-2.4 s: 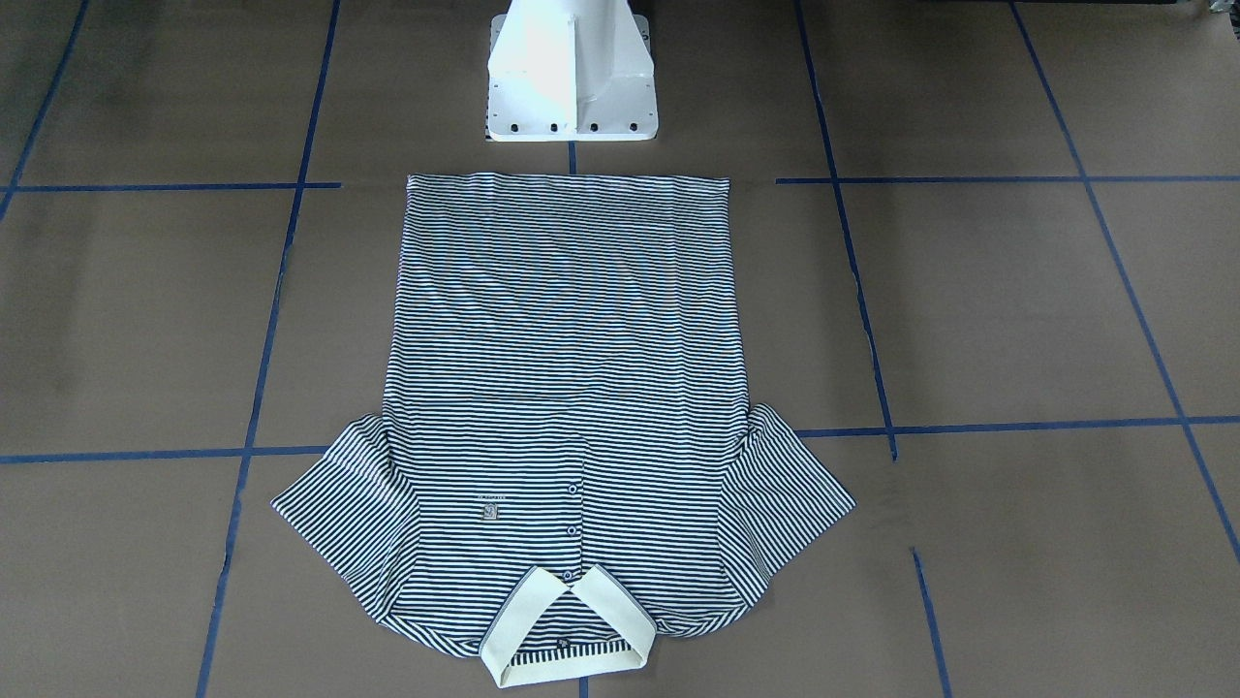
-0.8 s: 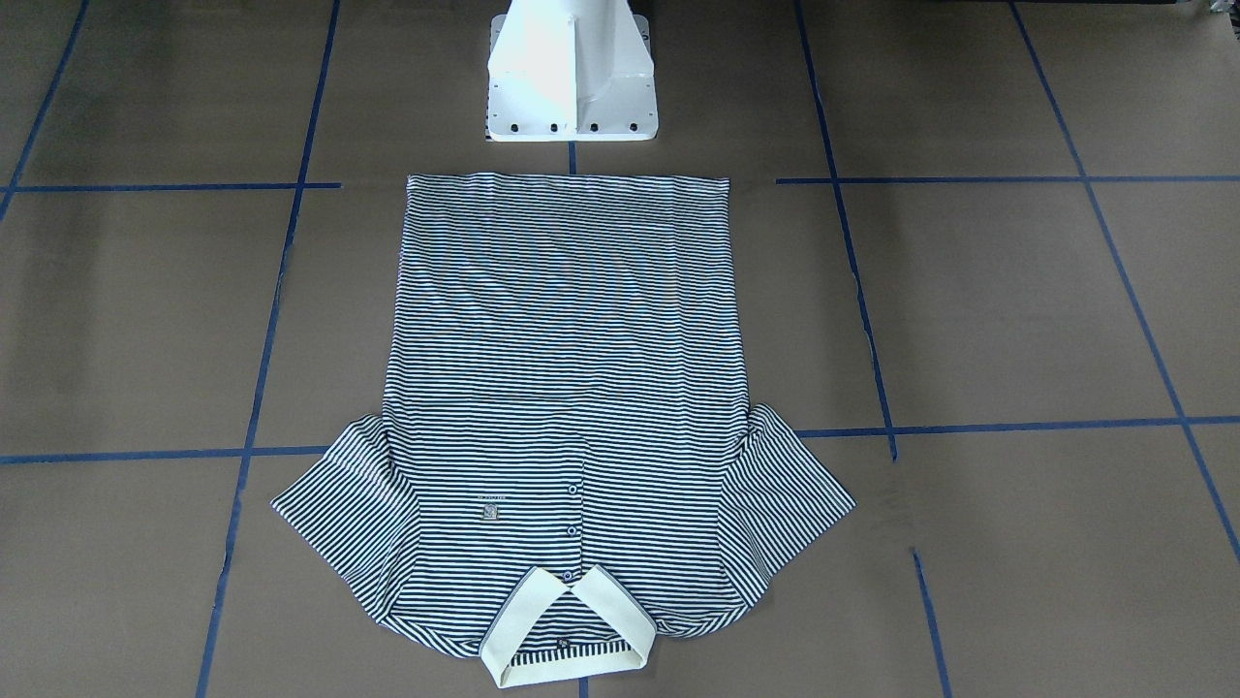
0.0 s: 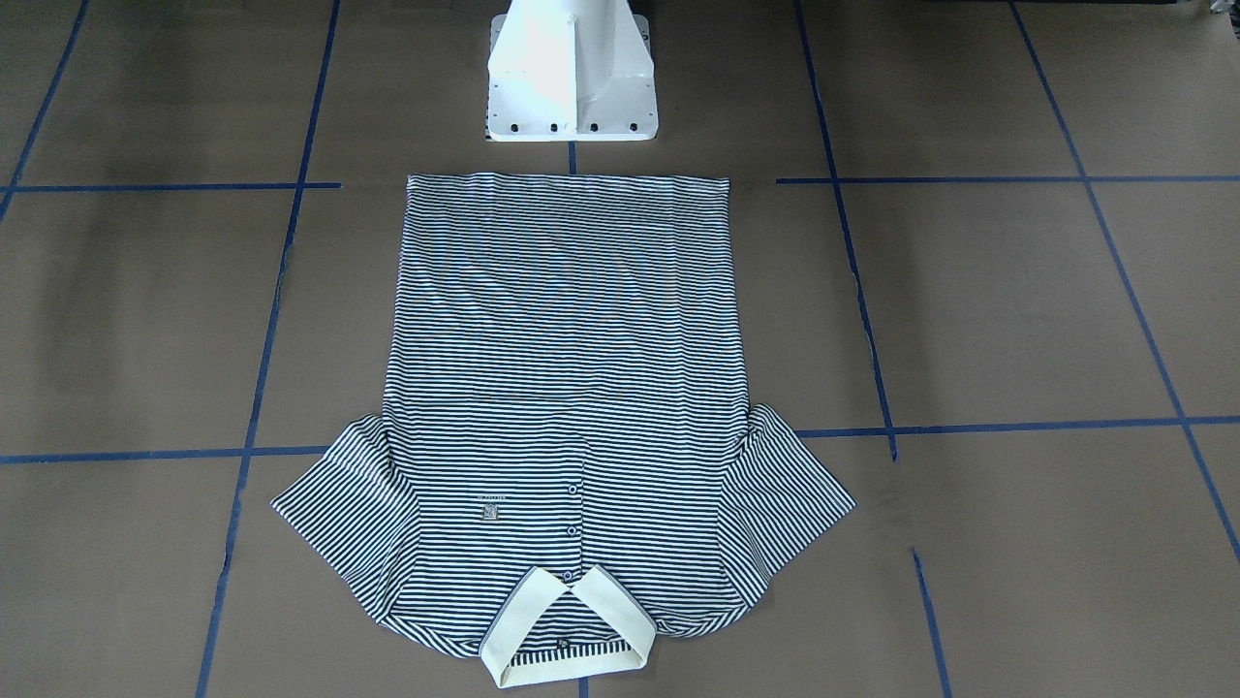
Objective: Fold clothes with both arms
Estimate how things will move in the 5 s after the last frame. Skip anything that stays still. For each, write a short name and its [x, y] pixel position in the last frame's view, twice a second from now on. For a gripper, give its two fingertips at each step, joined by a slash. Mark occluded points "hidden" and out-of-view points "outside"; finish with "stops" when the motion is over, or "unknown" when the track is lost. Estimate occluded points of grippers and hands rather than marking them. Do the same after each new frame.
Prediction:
robot's right gripper: outside [142, 466]/[47, 482] [252, 495]/[201, 501] [272, 496]/[235, 500] [281, 502]/[247, 506] [297, 505]/[264, 509] [303, 503]/[272, 507] [299, 504]/[268, 508] [294, 506]/[272, 508] [301, 512]/[300, 512] [406, 507]/[406, 507]

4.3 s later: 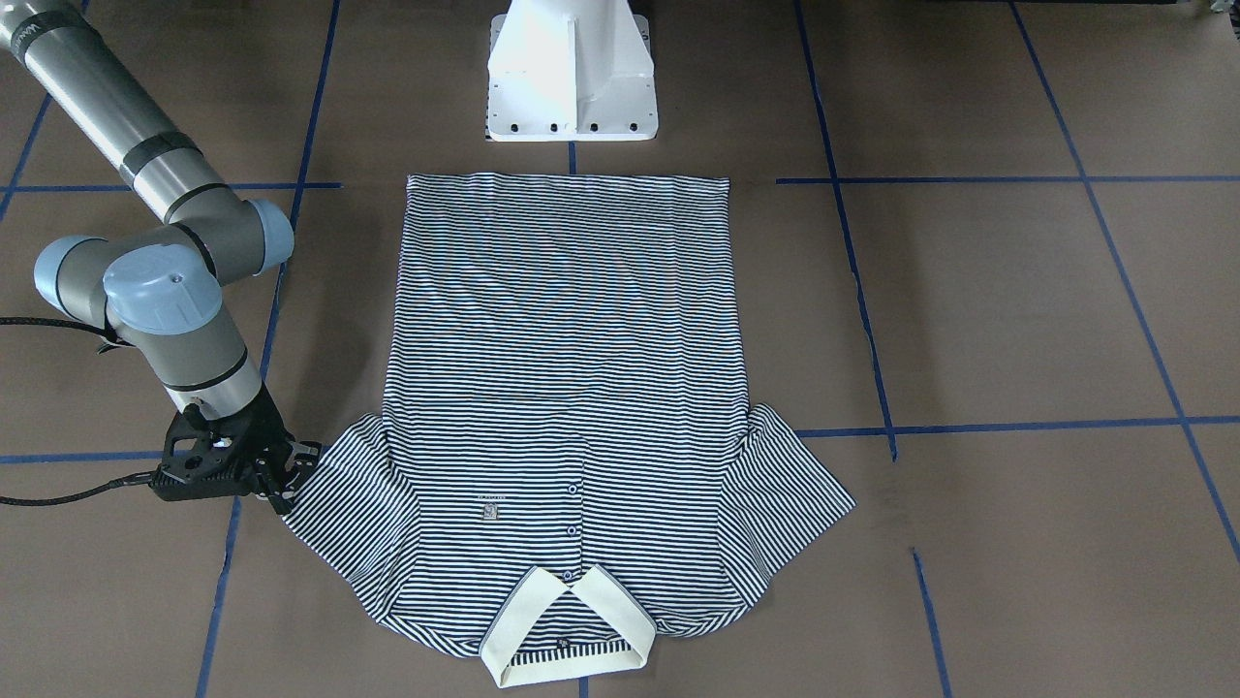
robot's left gripper: outside outside outside outside outside outside [1194, 416]/[1104, 368] [1011, 463]/[938, 436] [913, 506]/[869, 501] [881, 513]/[839, 512] [868, 508]/[830, 507]
robot's right gripper: [288, 509]/[288, 509] [358, 512]/[358, 511] [463, 510]/[463, 509] [495, 510]/[495, 510] [522, 505]/[504, 501] [508, 514]/[430, 507] [403, 527]/[312, 529] [255, 523]/[155, 543] [175, 491]/[75, 515] [167, 484]/[67, 508] [163, 481]/[64, 504]

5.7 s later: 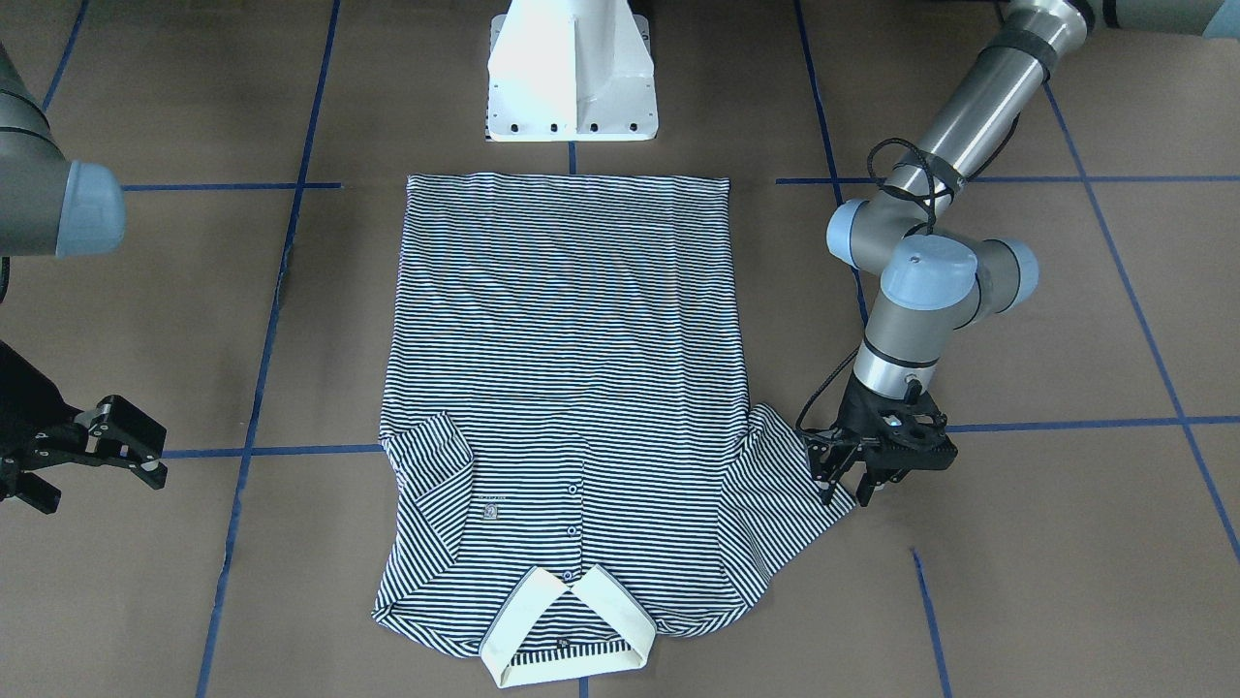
robot's left gripper: [859, 502]/[824, 501] [848, 501]/[825, 500] [820, 497]/[819, 496] [751, 483]/[749, 483] [685, 496]/[684, 496] [661, 491]/[660, 491] [654, 476]/[628, 476] [686, 426]/[612, 414] [721, 342]/[649, 321] [706, 262]/[641, 239] [730, 210]/[672, 193]
robot's right gripper: [160, 481]/[61, 504] [159, 481]/[60, 504] [159, 481]/[60, 504] [159, 481]/[60, 503] [159, 481]/[61, 503] [157, 481]/[59, 502] [157, 480]/[59, 501] [212, 450]/[120, 468] [399, 323]/[323, 337] [456, 211]/[392, 221] [455, 176]/[393, 185]

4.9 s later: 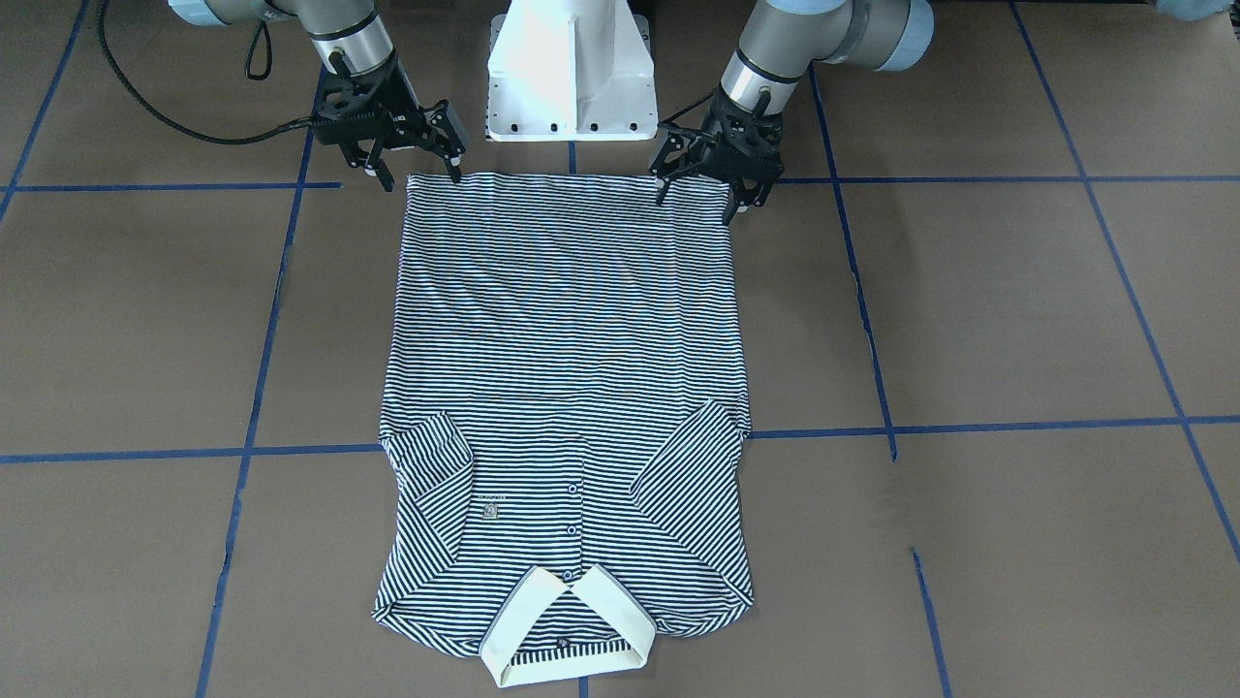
robot's left gripper: [722, 222]/[661, 203] [740, 194]/[688, 184] [733, 184]/[698, 179] [729, 183]/[700, 179] [729, 184]/[704, 182] [718, 184]/[717, 184] [716, 185]/[715, 184] [709, 182]/[709, 182] stops
robot's right gripper: [457, 182]/[395, 190] [452, 175]/[390, 183] [451, 176]/[389, 184] [448, 177]/[386, 185] [446, 178]/[385, 185] [446, 178]/[384, 185] [446, 180]/[389, 182] [437, 178]/[404, 173] [433, 183]/[400, 176] stops

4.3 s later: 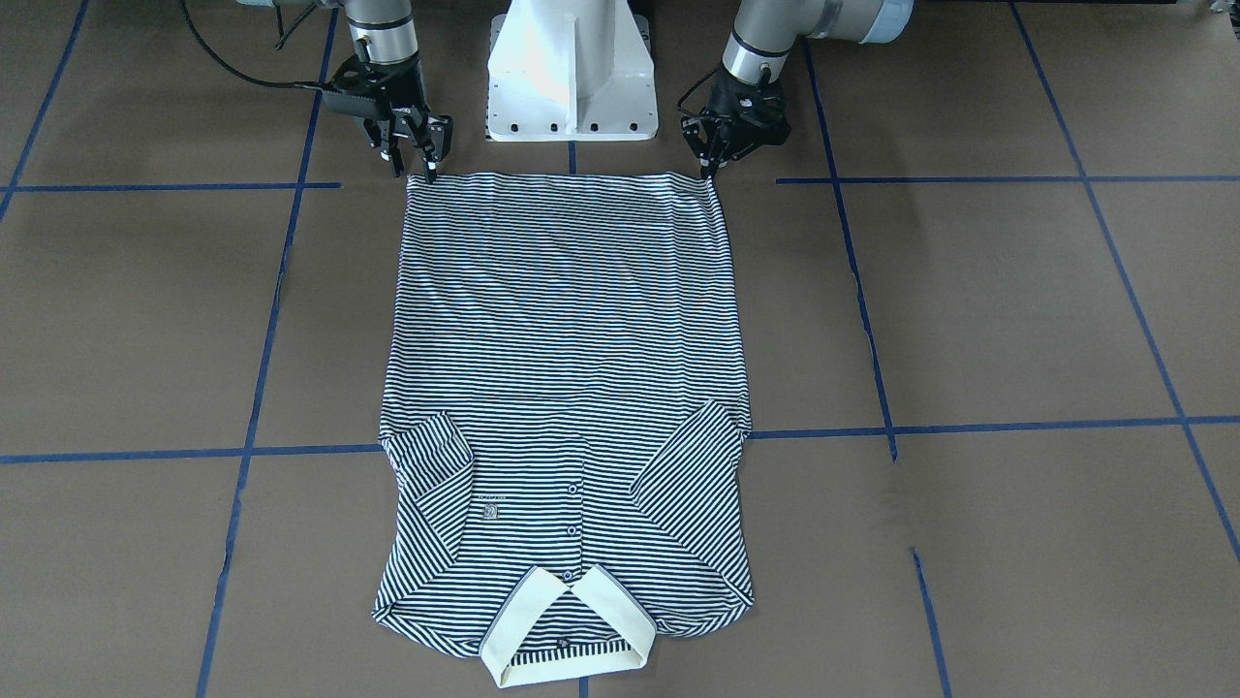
striped polo shirt with white collar: [566, 419] [566, 419] [566, 419] [564, 400] [561, 361] [561, 311] [565, 305] [571, 359] [576, 401] stops
robot's left gripper: [705, 179]/[705, 179] [704, 178]/[704, 178] [704, 178]/[703, 178] [698, 174]/[697, 174] [693, 94]/[692, 94] [700, 6]/[699, 6] [723, 65]/[722, 65] [746, 171]/[745, 171] [764, 311]/[763, 311] [780, 415]/[779, 415] [788, 442]/[787, 442]
robot's right gripper: [432, 183]/[402, 177] [431, 186]/[404, 180] [431, 187]/[415, 183] [417, 191]/[416, 191] [396, 129]/[395, 129] [364, 41]/[363, 41] [377, 76]/[376, 76] [371, 191]/[369, 191] [399, 342]/[397, 341] [399, 438]/[398, 437] [382, 461]/[381, 461]

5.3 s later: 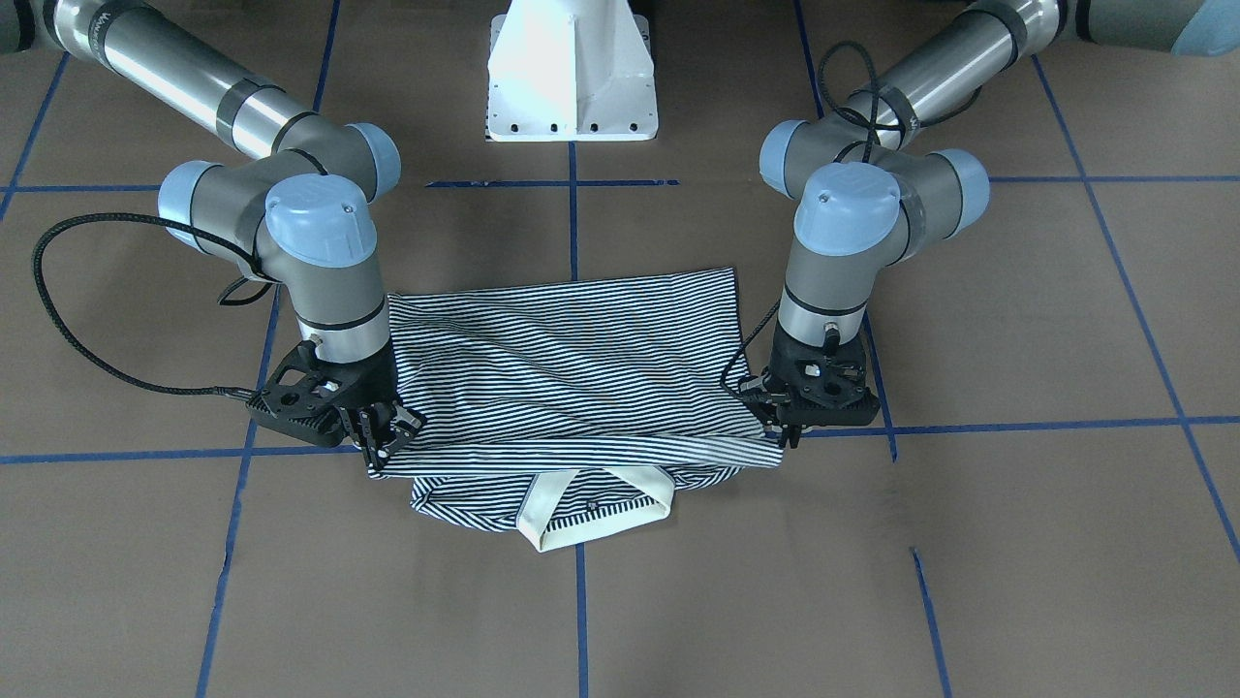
robot's left gripper: [788, 443]/[785, 442] [814, 415]/[754, 405] [792, 322]/[731, 308] [735, 283]/[704, 278] [731, 280]/[707, 277] [722, 279]/[721, 279] [750, 302]/[750, 302] [798, 334]/[767, 326] [810, 328]/[746, 311] [813, 318]/[747, 301] [817, 315]/[751, 298]
robot's right gripper: [382, 465]/[378, 464] [418, 474]/[368, 462] [426, 456]/[352, 447] [425, 451]/[350, 442] [425, 450]/[350, 442] [424, 450]/[349, 442] [419, 453]/[345, 444] [416, 455]/[340, 446] [404, 462]/[327, 452] [403, 465]/[326, 457] [381, 472]/[300, 467]

